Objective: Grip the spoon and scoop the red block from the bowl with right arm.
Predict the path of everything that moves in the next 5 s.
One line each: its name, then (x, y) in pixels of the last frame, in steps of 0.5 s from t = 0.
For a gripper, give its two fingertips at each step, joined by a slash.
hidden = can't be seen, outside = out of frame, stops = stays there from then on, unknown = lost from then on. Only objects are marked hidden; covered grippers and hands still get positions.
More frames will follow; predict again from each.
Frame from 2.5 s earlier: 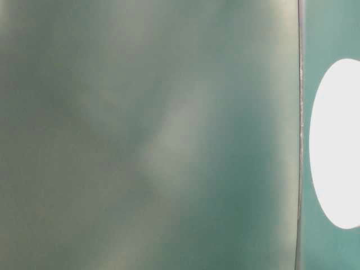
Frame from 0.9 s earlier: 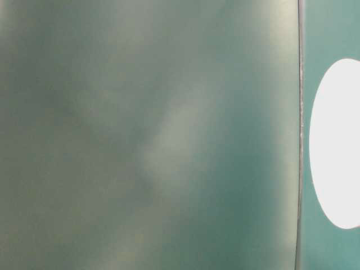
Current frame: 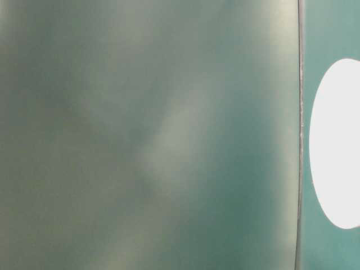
red plastic spoon: hidden hidden hidden hidden (337, 16) (300, 20) (238, 28) (207, 42) (227, 62) (245, 73) (266, 75)
black robot gripper: outside outside outside outside outside outside outside (178, 10)/(182, 8) (192, 34)/(197, 30) (209, 50)/(213, 46) (227, 58)/(230, 53)

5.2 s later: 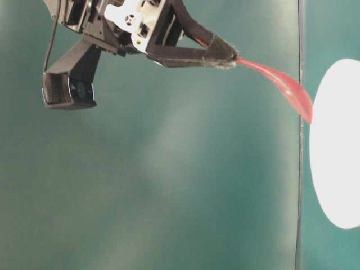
red plastic spoon: (274, 75) (297, 75) (325, 75) (336, 90) (338, 104) (338, 121) (334, 136) (332, 147) (334, 152) (344, 145) (347, 134)
black robot gripper: (235, 61)/(237, 56) (257, 64)/(259, 60) (284, 67)/(286, 63) (298, 81)/(300, 77) (302, 95)/(303, 92) (302, 112)/(304, 109) (300, 125)/(301, 122) (298, 134)/(299, 132) (301, 137)/(303, 135) (314, 129)/(316, 126) (322, 117)/(323, 115)

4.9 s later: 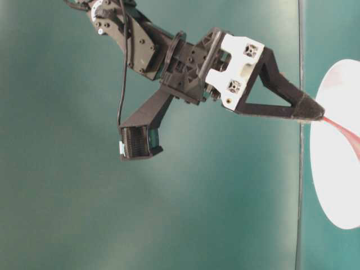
red plastic spoon: (348, 135) (343, 130) (339, 125) (330, 118) (321, 111) (306, 108) (287, 108) (269, 106) (257, 109) (248, 111) (243, 111)
small orange-red block: hidden hidden (355, 176) (342, 168) (329, 159) (311, 156) (289, 155) (270, 153) (259, 157) (250, 160) (245, 160)
black robot gripper: (322, 118)/(324, 115) (317, 112)/(319, 109) (312, 106)/(314, 103) (304, 95)/(307, 92) (296, 83)/(299, 80) (282, 78)/(286, 75) (264, 77)/(269, 74) (247, 74)/(252, 72) (232, 77)/(237, 74) (224, 80)/(229, 77) (218, 80)/(223, 78)

